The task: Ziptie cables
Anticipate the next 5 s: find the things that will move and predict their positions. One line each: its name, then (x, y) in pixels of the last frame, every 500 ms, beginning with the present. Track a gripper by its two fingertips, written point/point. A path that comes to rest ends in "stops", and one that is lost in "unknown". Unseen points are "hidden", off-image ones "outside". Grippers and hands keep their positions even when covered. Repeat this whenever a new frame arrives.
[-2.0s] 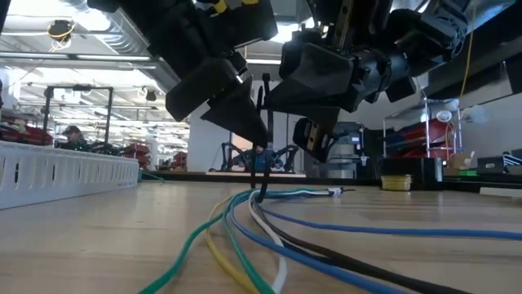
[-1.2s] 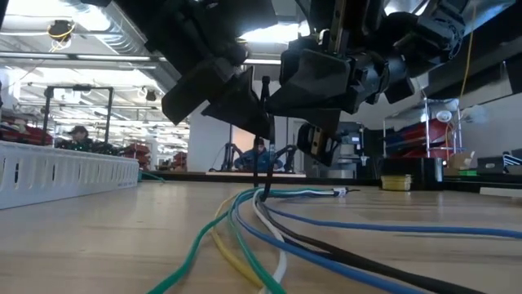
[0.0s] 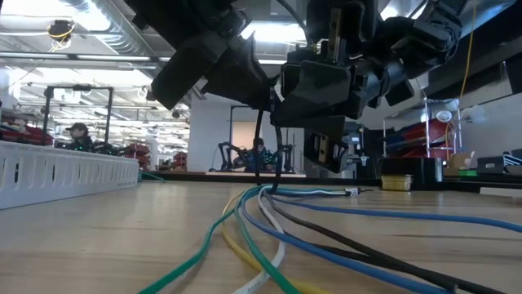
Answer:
black zip tie: (268, 140) (272, 147) (259, 145) (257, 143) (258, 144) (258, 144) (257, 145) (257, 144) (254, 145) stops
bundle of coloured cables: (290, 220) (288, 225) (281, 225) (281, 225) (281, 225) (281, 225) (281, 225) (281, 225) (278, 226) stops
robot's left gripper: (279, 107)/(279, 107) (281, 103)/(281, 103) (276, 114)/(276, 114) (268, 124)/(268, 124) (269, 125)/(269, 125) (270, 126)/(270, 126) (270, 126)/(270, 126) (270, 126)/(270, 126) (261, 132)/(261, 132) stops
robot's right gripper: (274, 119)/(274, 119) (282, 139)/(282, 140) (281, 125)/(281, 125) (291, 107)/(289, 115) (300, 25)/(286, 50) (285, 86)/(276, 92) (269, 87)/(261, 86) (262, 90)/(262, 90) (270, 79)/(270, 79) (281, 98)/(281, 98) (325, 141)/(324, 142)

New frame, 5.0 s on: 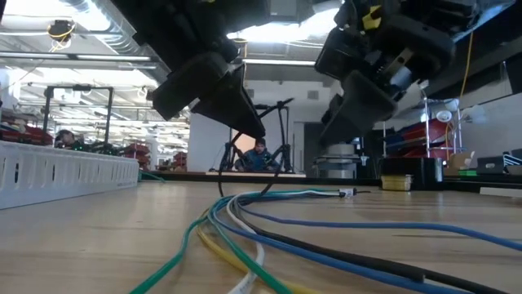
robot's left gripper: (262, 132)/(262, 133) (263, 132)/(263, 132) (265, 131)/(265, 131) (265, 131)/(265, 131) (268, 126)/(268, 126) (274, 123)/(274, 123) (273, 121)/(272, 126) (264, 91)/(259, 101) (273, 109)/(274, 115) (283, 115)/(284, 120) (282, 115)/(282, 115)
robot's right gripper: (325, 141)/(324, 142) (291, 133)/(283, 144) (283, 100)/(273, 117) (273, 106)/(273, 107) (268, 112)/(268, 112) (266, 127)/(266, 127) (266, 128)/(266, 128) (265, 130)/(265, 130) stops

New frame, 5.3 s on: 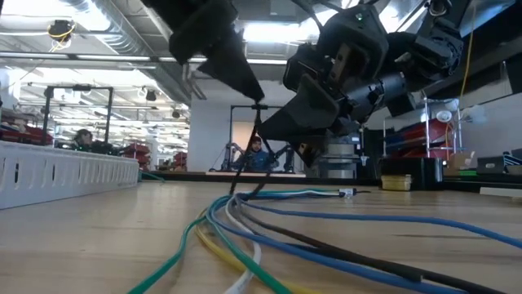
black zip tie: (252, 154) (250, 156) (248, 159) (246, 162) (238, 156) (229, 149) (229, 149) (229, 150) (229, 150) (236, 155) (237, 155)
bundle of coloured cables: (272, 224) (272, 225) (271, 225) (271, 226) (250, 216) (228, 207) stops
robot's left gripper: (262, 95)/(262, 95) (253, 70)/(253, 70) (281, 117)/(281, 120) (285, 128)/(286, 130) (249, 111)/(249, 111) (243, 94)/(243, 94) (242, 94)/(242, 94) (245, 92)/(245, 92) (245, 91)/(245, 91) (236, 79)/(236, 79) (234, 130)/(232, 132)
robot's right gripper: (263, 132)/(263, 132) (269, 142)/(269, 142) (269, 142)/(269, 142) (268, 143)/(268, 143) (270, 147)/(270, 147) (273, 128)/(273, 128) (277, 113)/(277, 113) (242, 122)/(245, 137) (220, 141)/(220, 141) (225, 174)/(225, 174) (225, 172)/(225, 172)

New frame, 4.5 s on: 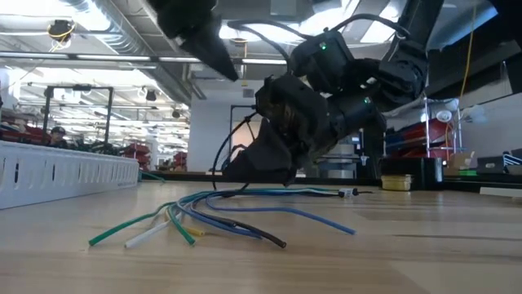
black zip tie: (236, 155) (237, 155) (237, 155) (236, 155) (244, 151) (260, 143) (260, 147) (261, 148) (261, 148) (257, 155) (262, 152)
bundle of coloured cables: (228, 207) (228, 207) (228, 207) (228, 207) (238, 206) (262, 205) (272, 208) stops
robot's left gripper: (236, 79)/(236, 79) (234, 130)/(232, 132) (250, 112)/(244, 106) (256, 122)/(250, 117) (250, 121)/(249, 120) (249, 119)/(249, 119) (254, 114)/(254, 113) (257, 110)/(257, 110) (258, 110)/(257, 110) (249, 122)/(249, 122) (259, 114)/(259, 114)
robot's right gripper: (225, 174)/(225, 174) (225, 172)/(225, 172) (223, 170)/(223, 170) (213, 157)/(213, 157) (214, 157)/(214, 157) (281, 122)/(280, 124) (276, 97)/(268, 105) (260, 92)/(254, 92) (258, 92)/(257, 92) (268, 71)/(268, 71) (303, 96)/(303, 96)

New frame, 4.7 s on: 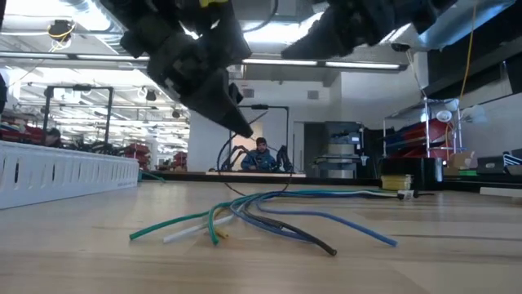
black zip tie: (254, 160) (267, 147) (280, 133) (285, 128) (288, 127) (284, 137) (285, 143) (286, 145) (286, 147) (280, 136) (278, 121)
bundle of coloured cables: (272, 209) (274, 205) (276, 201) (276, 199) (279, 203) (284, 208) (284, 212) (284, 212) (284, 212) (274, 203) (266, 192)
robot's left gripper: (248, 134)/(248, 134) (266, 109)/(266, 109) (281, 94)/(281, 94) (286, 91)/(286, 90) (286, 90)/(286, 89) (278, 104)/(276, 97) (282, 88)/(286, 81) (287, 106)/(292, 103) (288, 105)/(288, 105) (283, 96)/(283, 96) (290, 80)/(290, 80)
robot's right gripper: (282, 55)/(282, 55) (297, 116)/(296, 122) (275, 111)/(267, 122) (280, 103)/(265, 114) (274, 104)/(273, 105) (271, 118)/(271, 118) (267, 126)/(267, 126) (268, 132)/(268, 132) (267, 133)/(267, 133) (265, 118)/(262, 124) (301, 93)/(288, 105)

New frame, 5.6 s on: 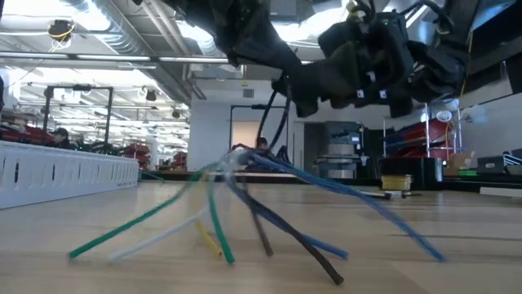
black zip tie: (274, 113) (277, 117) (266, 142) (259, 149) (256, 147) (253, 144) (250, 141) (249, 139) stops
bundle of coloured cables: (254, 186) (259, 192) (256, 205) (254, 201) (251, 201) (245, 201) (240, 200) stops
robot's left gripper: (298, 67)/(298, 67) (297, 68)/(297, 68) (299, 65)/(299, 65) (260, 104)/(261, 104) (248, 122)/(252, 116) (255, 125)/(262, 119) (260, 134)/(260, 134) stops
robot's right gripper: (288, 69)/(273, 81) (277, 73)/(274, 76) (266, 130)/(266, 130) (261, 116)/(261, 116) (255, 115)/(255, 116) (250, 106)/(250, 106) (249, 98)/(248, 103) (283, 100)/(275, 111) (265, 81)/(261, 86) (265, 84)/(262, 88) (264, 73)/(261, 77)

